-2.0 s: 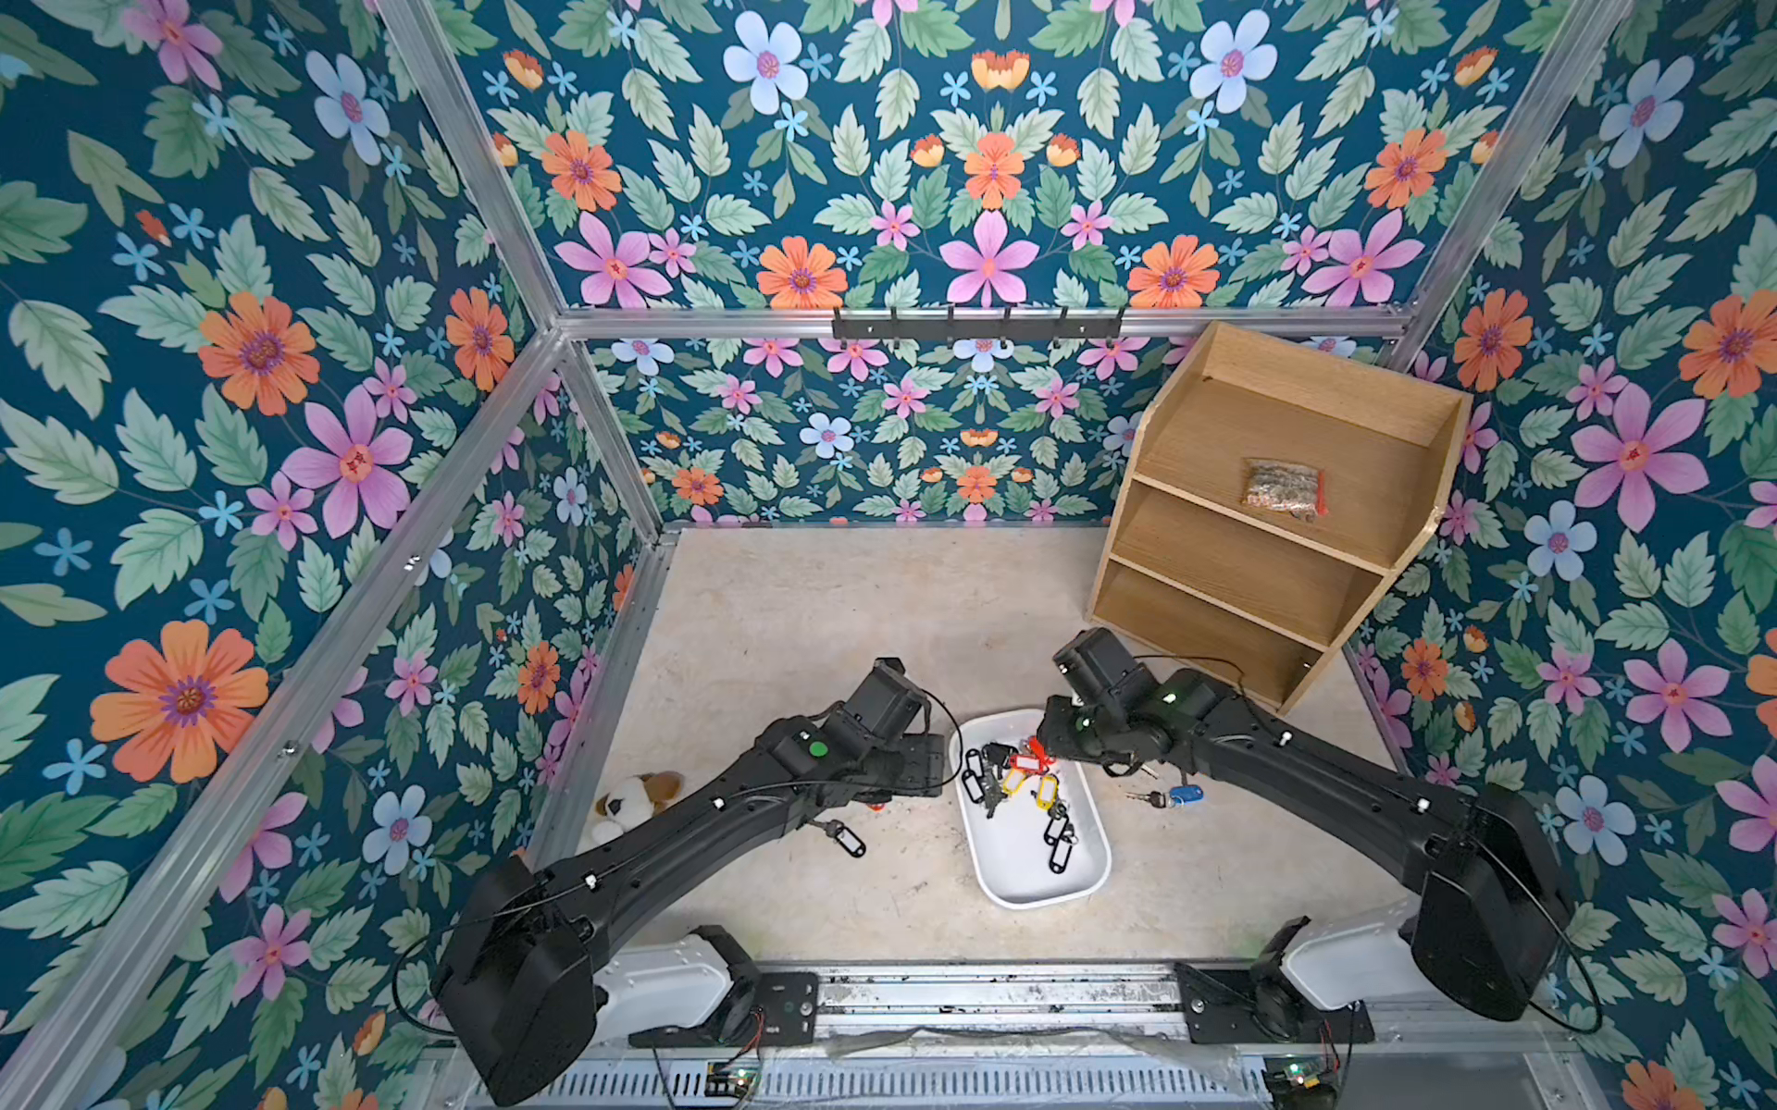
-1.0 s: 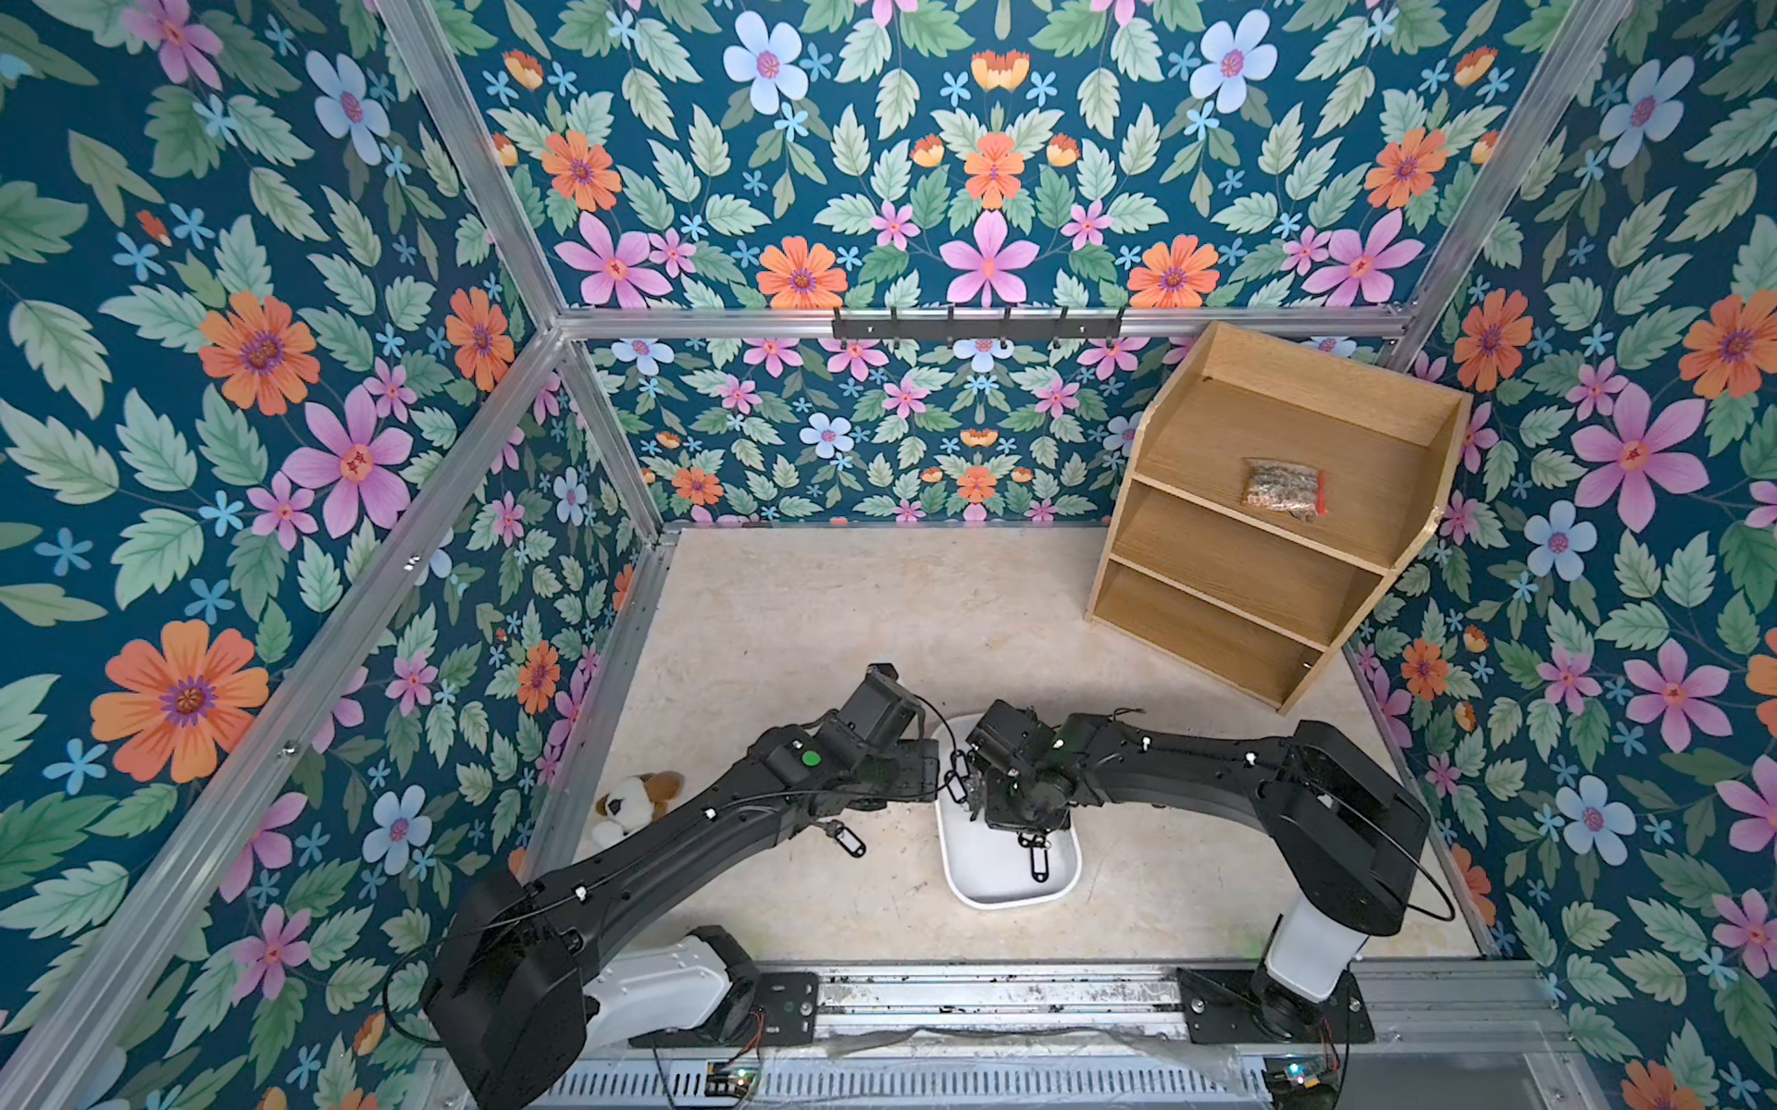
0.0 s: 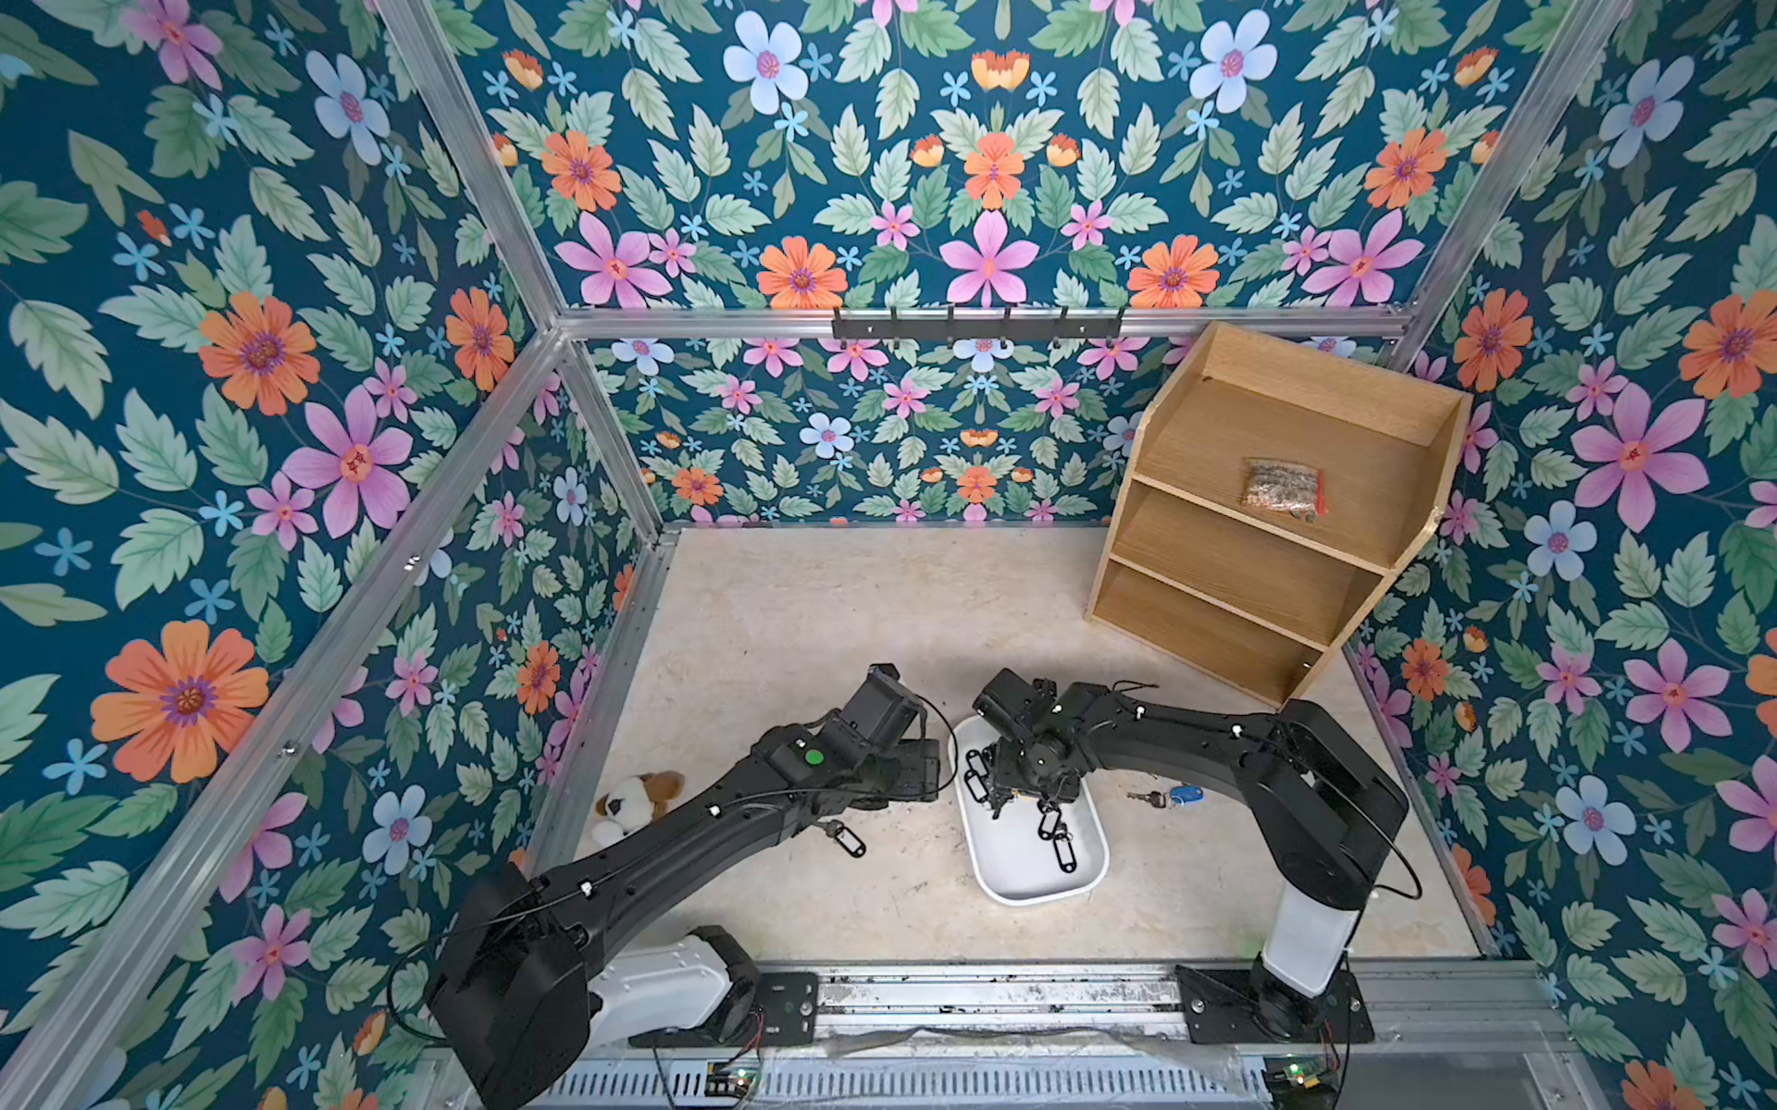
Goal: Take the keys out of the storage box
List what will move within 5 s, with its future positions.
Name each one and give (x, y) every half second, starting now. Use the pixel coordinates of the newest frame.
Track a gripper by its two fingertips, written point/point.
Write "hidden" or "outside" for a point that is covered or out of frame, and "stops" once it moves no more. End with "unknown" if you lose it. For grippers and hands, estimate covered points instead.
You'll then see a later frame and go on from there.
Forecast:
key with yellow tag: hidden hidden (1030, 791) (1025, 788) (1025, 794) hidden hidden (1023, 793) (1033, 788) hidden (1166, 849)
robot's right gripper: (1007, 779)/(1046, 787) (1011, 783)/(1026, 785) (1018, 772)/(1031, 775) (1055, 736)/(1078, 743) (1021, 771)/(1047, 777) (1015, 791)/(1044, 796) (1021, 786)/(1033, 788) (1028, 782)/(1030, 782) (1042, 753)/(1044, 754) (1165, 771)/(1167, 772) (1174, 837)/(1177, 839)

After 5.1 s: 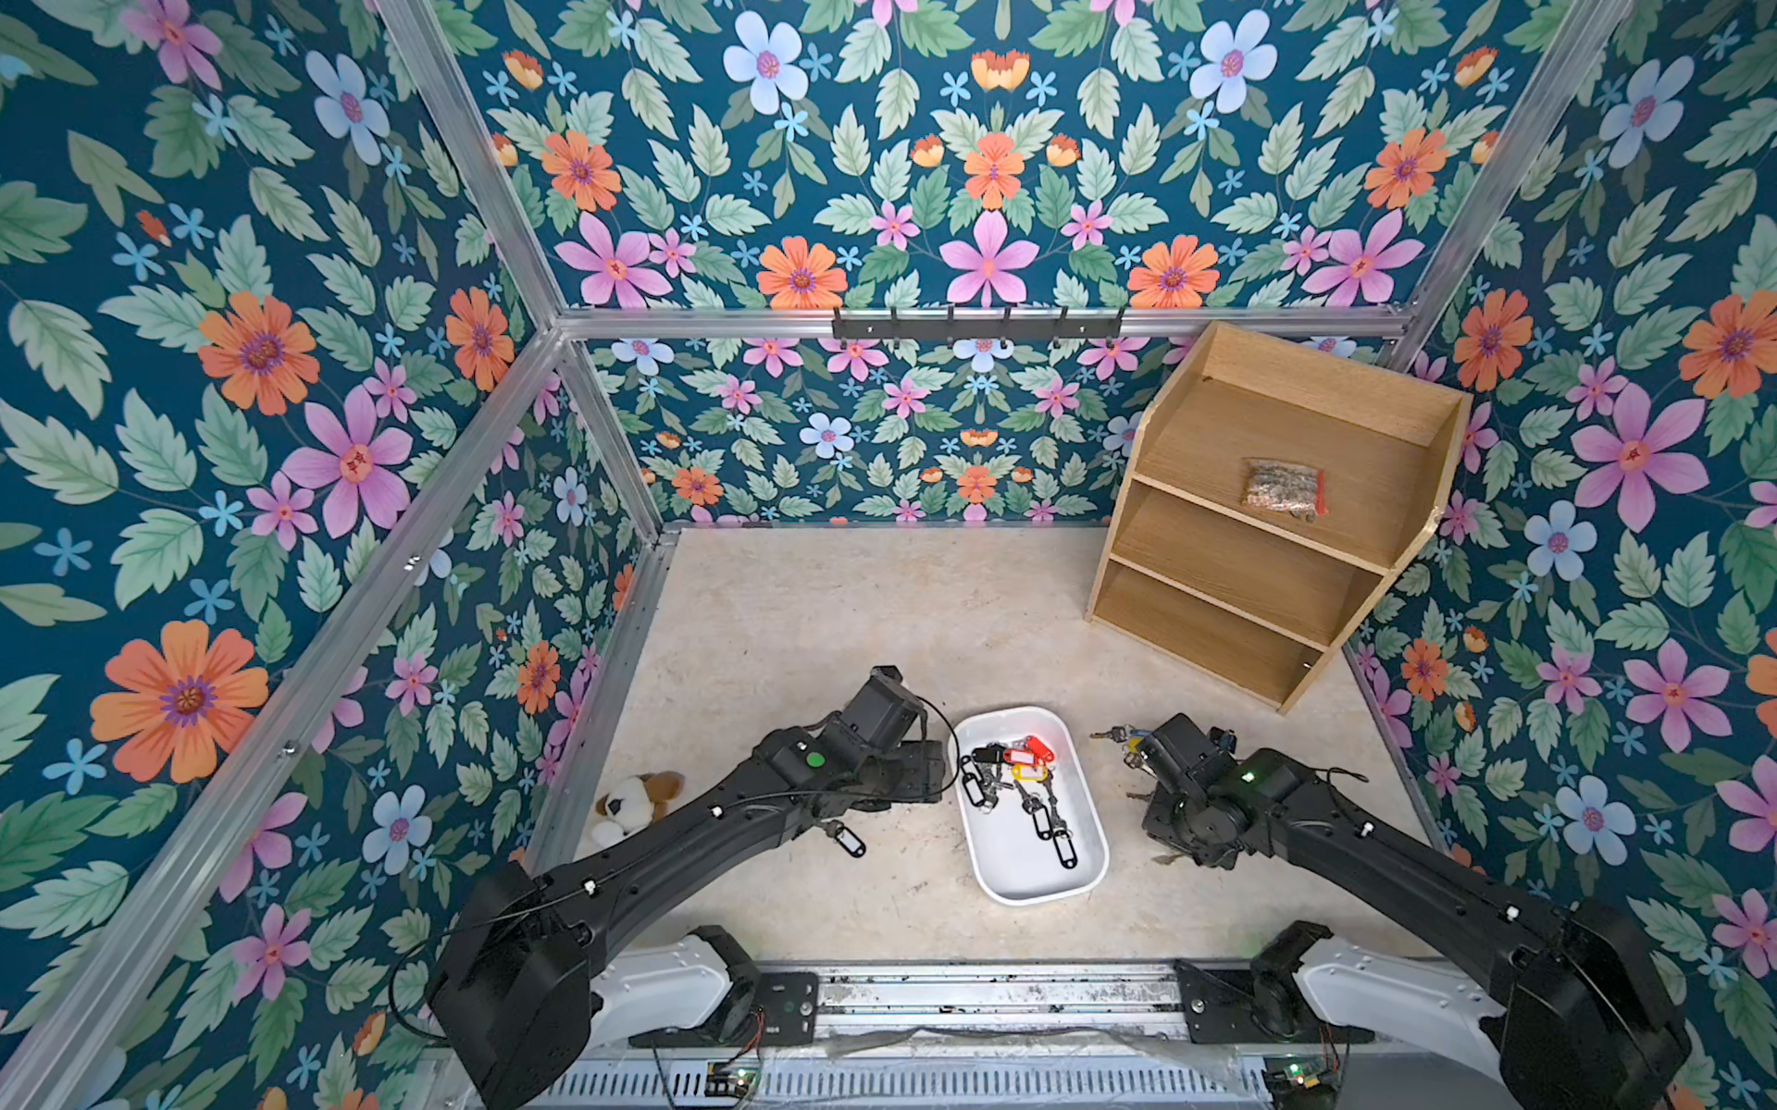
key with black tag: (1038, 813) (1038, 813) (1038, 813) (1038, 813) (1038, 813) (1046, 806) (1116, 775) (1239, 789) (1243, 813) stops
robot's right gripper: (1159, 826)/(1183, 839) (1132, 756)/(1155, 765) (1036, 765)/(1062, 769) (1008, 794)/(1032, 795) (1018, 800)/(1039, 800) (1031, 790)/(1032, 790) (1082, 746)/(1083, 747) (1231, 771)/(1231, 771) (1226, 776)/(1251, 798) (1185, 735)/(1209, 752) (1050, 737)/(1078, 748)

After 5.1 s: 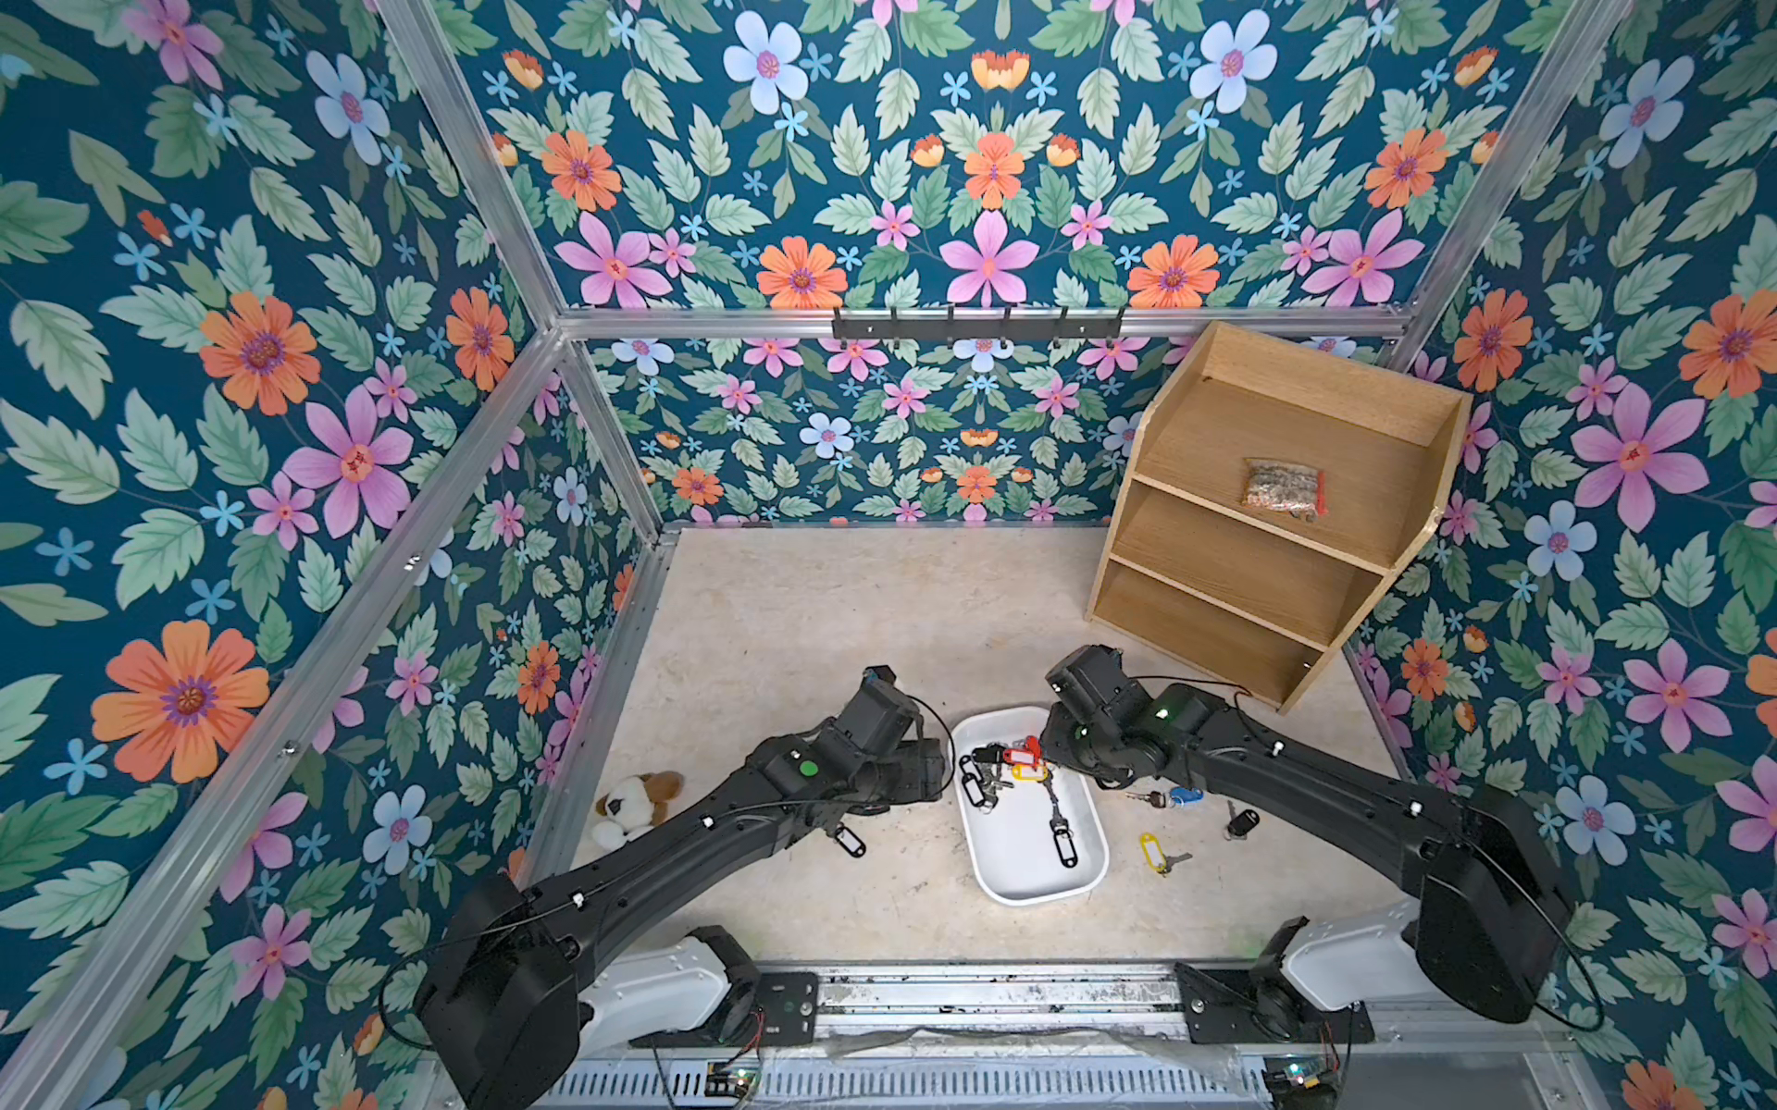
robot's right gripper: (1042, 740)/(1073, 751) (1032, 761)/(1058, 773) (1029, 761)/(1052, 771) (1031, 761)/(1054, 769) (1045, 763)/(1064, 768) (998, 793)/(1016, 797) (1011, 771)/(1033, 777) (996, 789)/(1027, 793) (996, 795)/(1019, 796) (1024, 780)/(1025, 780) (1104, 727)/(1105, 728)

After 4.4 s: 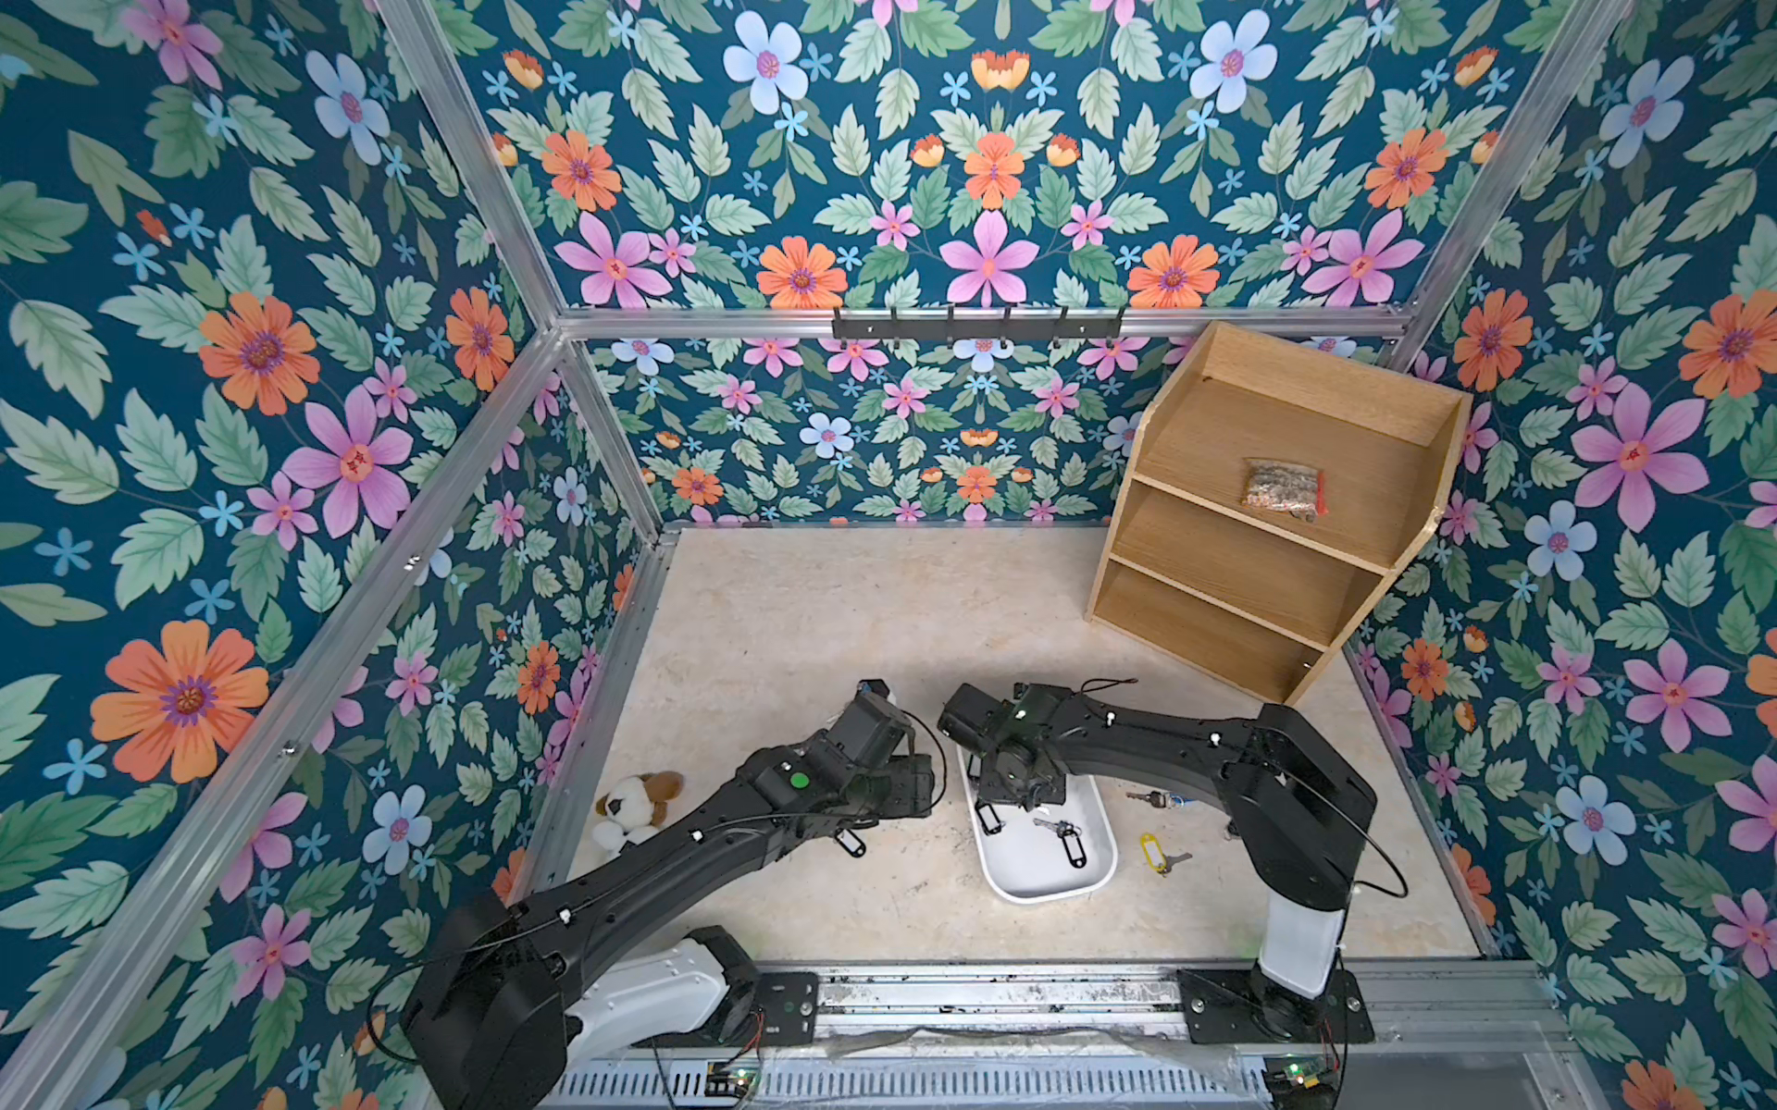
robot's left gripper: (870, 780)/(932, 782) (870, 779)/(932, 781) (879, 778)/(940, 779) (885, 778)/(946, 781) (932, 753)/(989, 770) (997, 804)/(1035, 840) (981, 809)/(1017, 841) (983, 815)/(1007, 836) (983, 819)/(1001, 834) (977, 817)/(997, 834) (970, 824)/(987, 839)
robot's right gripper: (1022, 787)/(1022, 788) (1067, 733)/(1068, 733) (1256, 761)/(1257, 762) (1248, 750)/(1279, 783) (1268, 711)/(1296, 735) (1274, 734)/(1303, 753) stops

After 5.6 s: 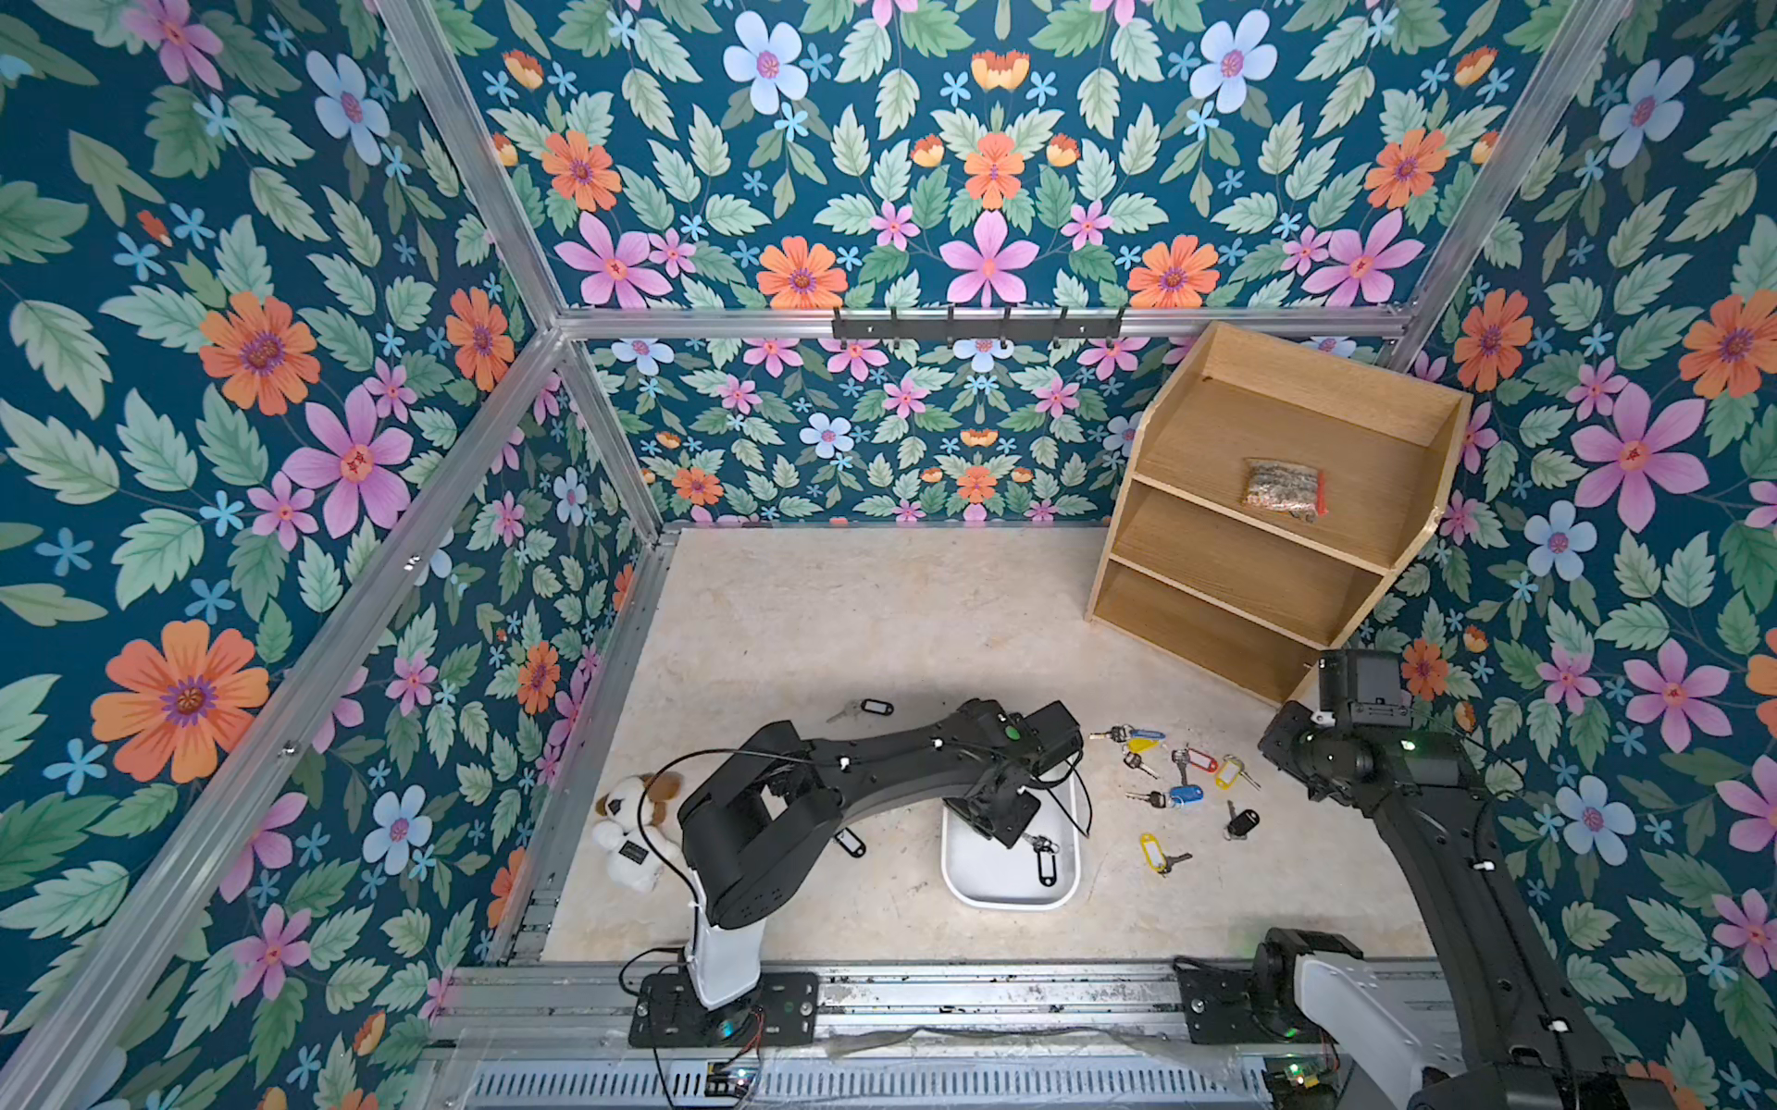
robot's left gripper: (988, 822)/(990, 824) (925, 716)/(928, 717) (896, 719)/(899, 719) (878, 735)/(924, 735) (970, 738)/(999, 750) (968, 783)/(997, 796) (970, 779)/(999, 792) (955, 774)/(981, 786) (989, 789)/(1010, 798) (973, 781)/(1013, 797) (968, 782)/(993, 791)

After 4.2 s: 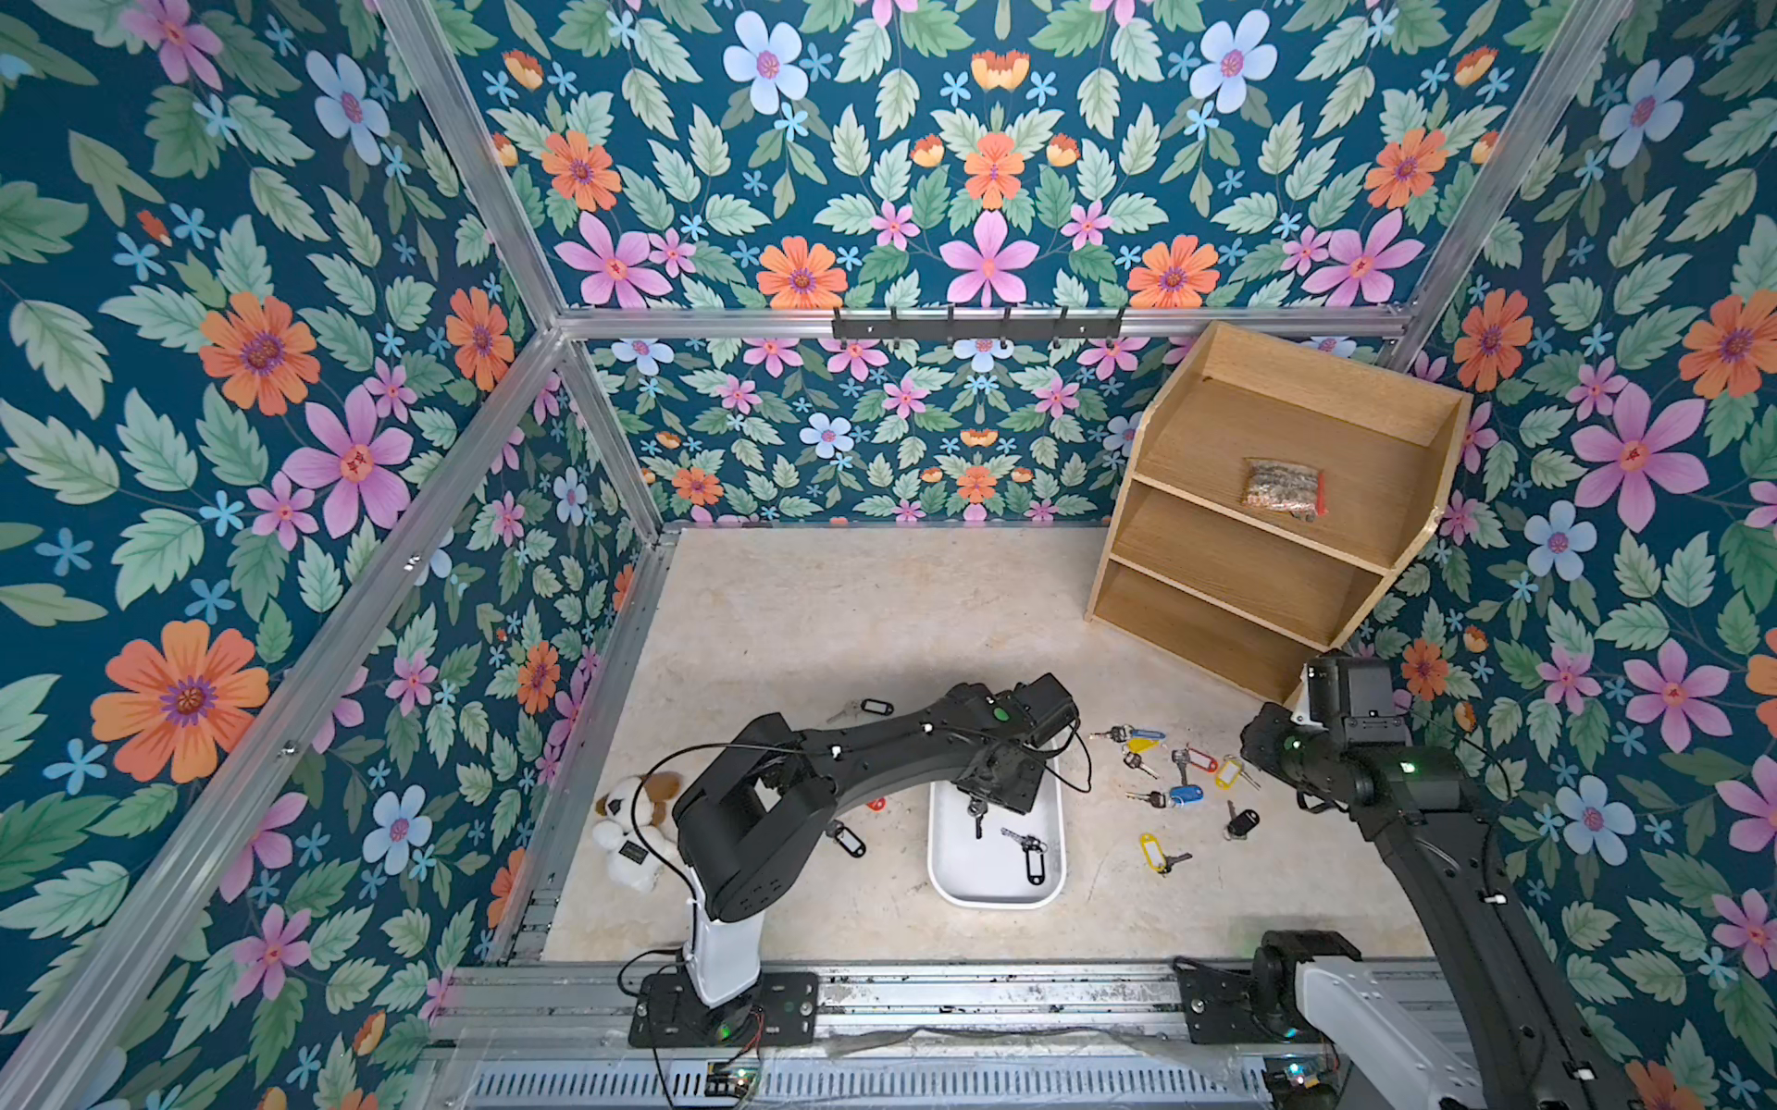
robot's left gripper: (988, 784)/(1020, 796) (966, 783)/(1005, 797) (971, 783)/(991, 789) (965, 780)/(995, 790) (969, 787)/(990, 793) (974, 775)/(991, 780) (960, 730)/(977, 734) (864, 695)/(880, 696) (787, 682)/(802, 680) (761, 690)/(807, 679) (762, 715)/(810, 701)
robot's right gripper: (1243, 732)/(1268, 746) (1242, 732)/(1267, 746) (1241, 732)/(1266, 746) (1240, 734)/(1265, 747) (1239, 734)/(1264, 747) (1239, 734)/(1263, 747) (1239, 734)/(1263, 747) (1239, 735)/(1262, 747) (1237, 735)/(1261, 747) (1232, 734)/(1260, 748) (1137, 742)/(1168, 748)

